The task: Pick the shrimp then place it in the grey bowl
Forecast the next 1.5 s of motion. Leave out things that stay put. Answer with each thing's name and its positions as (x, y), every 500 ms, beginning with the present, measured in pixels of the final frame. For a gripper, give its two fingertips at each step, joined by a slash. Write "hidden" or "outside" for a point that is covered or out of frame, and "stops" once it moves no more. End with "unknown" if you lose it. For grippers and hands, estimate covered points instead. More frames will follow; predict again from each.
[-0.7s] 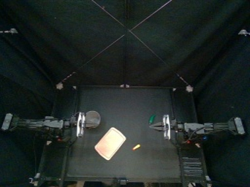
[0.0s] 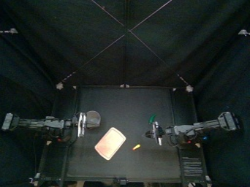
right gripper: (143, 136)/(142, 135) (139, 145)/(137, 135) (136, 147)/(134, 137) (132, 149)/(131, 139)

